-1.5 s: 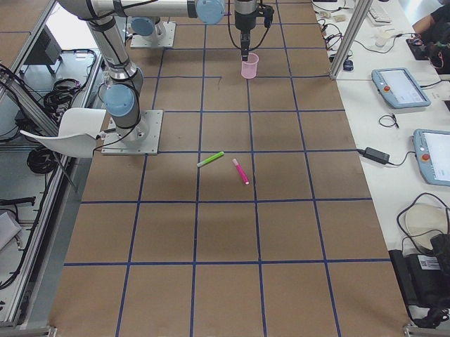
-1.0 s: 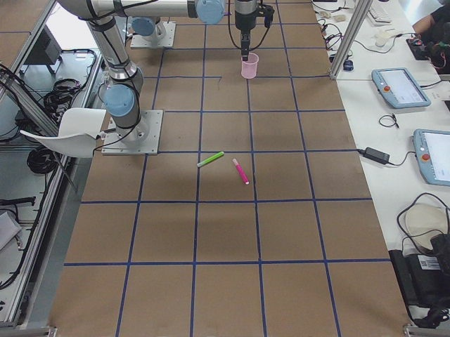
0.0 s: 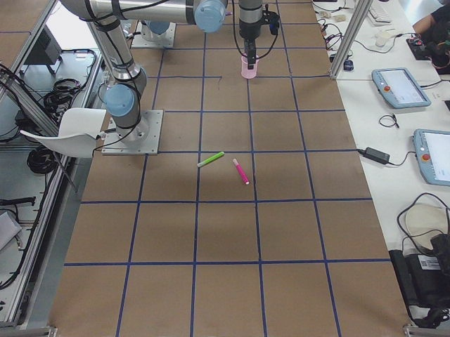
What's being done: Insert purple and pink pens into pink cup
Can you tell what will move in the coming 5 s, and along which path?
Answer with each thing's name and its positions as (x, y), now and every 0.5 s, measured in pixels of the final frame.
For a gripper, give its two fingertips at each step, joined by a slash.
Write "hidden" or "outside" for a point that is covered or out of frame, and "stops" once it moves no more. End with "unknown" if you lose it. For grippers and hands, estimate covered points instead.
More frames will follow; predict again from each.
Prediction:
pink pen: (240, 171) (240, 171) (240, 171) (240, 171) (240, 171) hidden hidden hidden hidden hidden (248, 63)
purple pen: hidden hidden hidden (221, 15) (221, 15) (224, 12) (226, 9) (229, 6) hidden hidden hidden
robot's left gripper: outside (221, 0)/(228, 6) (223, 4)/(231, 10) (223, 7)/(229, 13) (223, 9)/(229, 15) (224, 14)/(226, 16) (225, 14)/(226, 16) (232, 6)/(233, 7) (234, 2)/(235, 3) (236, 1)/(237, 3) outside/(239, 1)
robot's right gripper: (248, 54)/(250, 68) (242, 77)/(253, 93) (236, 122)/(258, 133) (241, 157)/(263, 158) (237, 173)/(255, 165) (233, 179)/(250, 170) (234, 180)/(250, 172) (239, 177)/(244, 175) (245, 168)/(248, 167) (252, 112)/(257, 112) (243, 65)/(246, 65)

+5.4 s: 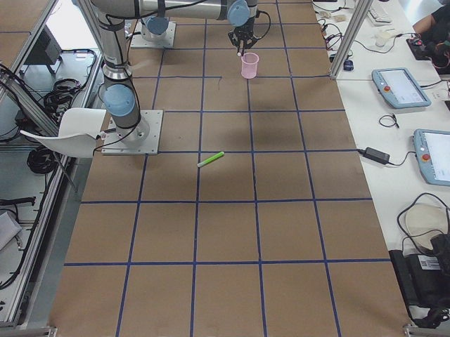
pink pen: (241, 49) (245, 54) (247, 59) (248, 65) stops
robot's left gripper: outside/(240, 1) outside/(239, 1) (239, 0)/(240, 1) (240, 0)/(241, 1) outside/(242, 1) (249, 5)/(250, 6) (257, 15)/(258, 16) (259, 28)/(260, 30) (256, 39)/(257, 41) (254, 44)/(256, 45) (253, 46)/(256, 49)
robot's right gripper: (238, 55)/(242, 55) (239, 54)/(242, 54) (244, 59)/(247, 60) (244, 57)/(251, 58) (247, 50)/(263, 53) (257, 45)/(273, 52) (246, 49)/(256, 61) stops

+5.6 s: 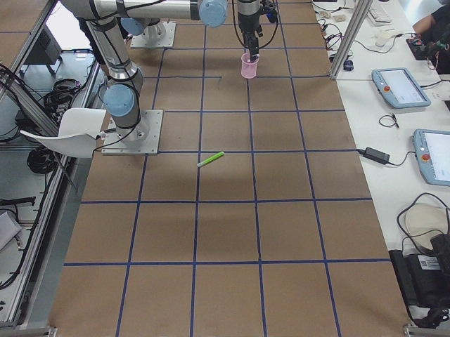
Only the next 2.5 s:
robot's left gripper: (255, 28)/(261, 37) (246, 3)/(248, 14) outside outside stops

